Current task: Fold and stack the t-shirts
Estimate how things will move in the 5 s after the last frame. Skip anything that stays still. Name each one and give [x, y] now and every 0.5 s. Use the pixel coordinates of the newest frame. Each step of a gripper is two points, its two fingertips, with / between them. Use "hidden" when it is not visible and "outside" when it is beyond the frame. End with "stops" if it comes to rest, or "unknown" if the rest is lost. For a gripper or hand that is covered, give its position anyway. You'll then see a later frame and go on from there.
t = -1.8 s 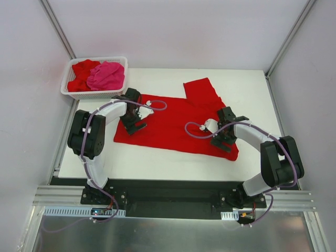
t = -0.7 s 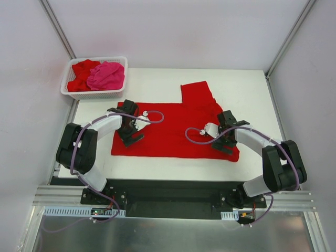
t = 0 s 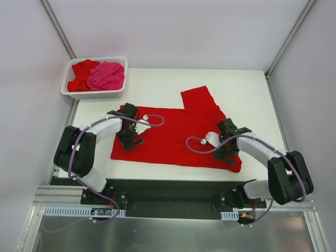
robot's left gripper: [120, 136]/[128, 150] [124, 116]/[133, 130] [123, 124]/[132, 138] [123, 124]/[131, 138] [123, 125]/[131, 139] [125, 125]/[132, 139] [126, 125]/[133, 139] [126, 125]/[133, 139] [126, 128]/[133, 142] stops
robot's right gripper: [230, 161]/[235, 146] [222, 130]/[230, 120] [215, 148]/[218, 141] [212, 145]/[214, 138] [212, 141]/[212, 141] [210, 139]/[211, 136] [209, 137]/[209, 137] [205, 132]/[205, 132] [205, 127]/[205, 127] [204, 124]/[204, 124] [198, 121]/[198, 121]

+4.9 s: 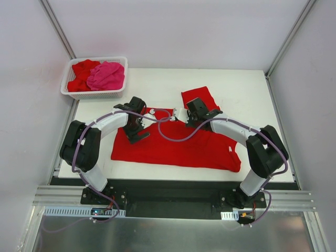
robot's left gripper: [127, 128]/[133, 143] [128, 128]/[135, 143] [128, 127]/[135, 142] [118, 89]/[131, 98] [128, 104]/[139, 112] [127, 101]/[138, 109] [125, 101]/[135, 109] [126, 125]/[134, 137] [120, 129]/[127, 143] [119, 130]/[126, 144] [119, 132]/[127, 145]
robot's right gripper: [199, 122]/[199, 122] [196, 126]/[198, 117] [212, 112]/[222, 98] [214, 105]/[227, 99] [212, 99]/[224, 91] [207, 96]/[218, 87] [203, 96]/[212, 86] [213, 128]/[220, 114] [210, 142]/[216, 128] [208, 149]/[212, 134] [210, 154]/[214, 139]

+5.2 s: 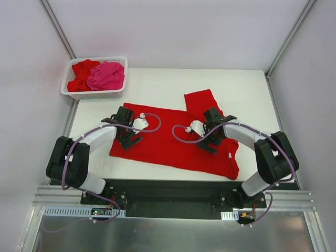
red t-shirt: [179, 137] [179, 138] [178, 141] [176, 143] [175, 146] stops
robot's left gripper: [119, 134]/[127, 147] [121, 141]/[129, 155] [118, 150]/[126, 163] [116, 152]/[124, 165] [115, 152]/[123, 166] [115, 152]/[122, 166] [117, 136]/[126, 150] [124, 116]/[134, 129] stops
robot's right gripper: [211, 152]/[216, 136] [213, 140]/[219, 126] [212, 152]/[218, 137] [210, 158]/[216, 142] [211, 162]/[215, 146] [213, 163]/[218, 147] [212, 141]/[220, 125] [212, 107]/[223, 98] [198, 95]/[210, 90] [197, 97]/[208, 90] [201, 105]/[206, 93]

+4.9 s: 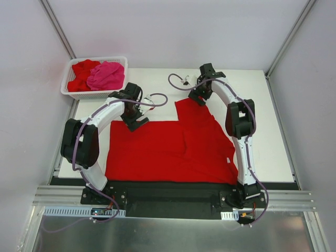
robot's left gripper: [125, 117]/[133, 130] [126, 117]/[134, 131] [126, 118]/[134, 132] [127, 118]/[135, 131] [127, 117]/[135, 131] [128, 117]/[135, 131] [128, 117]/[136, 131] [129, 118]/[137, 132] [123, 117]/[132, 129] [111, 115]/[121, 126] [106, 115]/[116, 125]
robot's right gripper: [200, 105]/[206, 94] [201, 100]/[202, 88] [201, 104]/[201, 92] [200, 104]/[199, 93] [201, 105]/[199, 95] [202, 106]/[201, 101] [200, 103]/[200, 103] [199, 101]/[199, 101] [201, 102]/[201, 102] [202, 104]/[202, 104] [202, 106]/[202, 106]

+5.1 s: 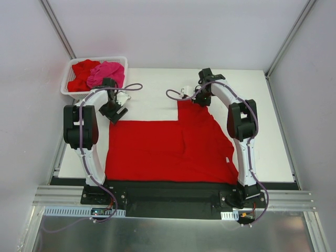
robot's left gripper: [105, 115]/[115, 124] [107, 115]/[116, 124] [104, 110]/[108, 122] [107, 101]/[109, 114] [111, 111]/[111, 123] [115, 114]/[114, 126] [115, 113]/[114, 125] [113, 115]/[112, 126] [112, 121]/[112, 122] [112, 122]/[112, 122] [113, 116]/[113, 116]

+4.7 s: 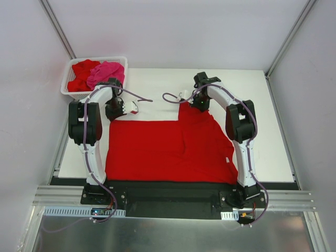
red t-shirt: [175, 148] [175, 148] [174, 148] [173, 149] [173, 149] [172, 151] [172, 152] [172, 153] [171, 155] [171, 157] [171, 158]
robot's left gripper: [113, 120]/[113, 121] [113, 117]/[113, 117] [114, 120]/[114, 121] [112, 120]/[112, 121] [111, 123]/[111, 124] [106, 124]/[106, 124] [105, 124]/[105, 125] [104, 127]/[104, 127] [104, 131]/[104, 131] stops
robot's right gripper: [202, 111]/[202, 111] [203, 108]/[203, 108] [206, 108]/[206, 108] [210, 109]/[210, 109] [214, 108]/[214, 108] [218, 115]/[218, 115] [220, 117]/[220, 117] [222, 124]/[222, 124] [223, 132]/[223, 132] [225, 141]/[225, 141] [226, 147]/[226, 147]

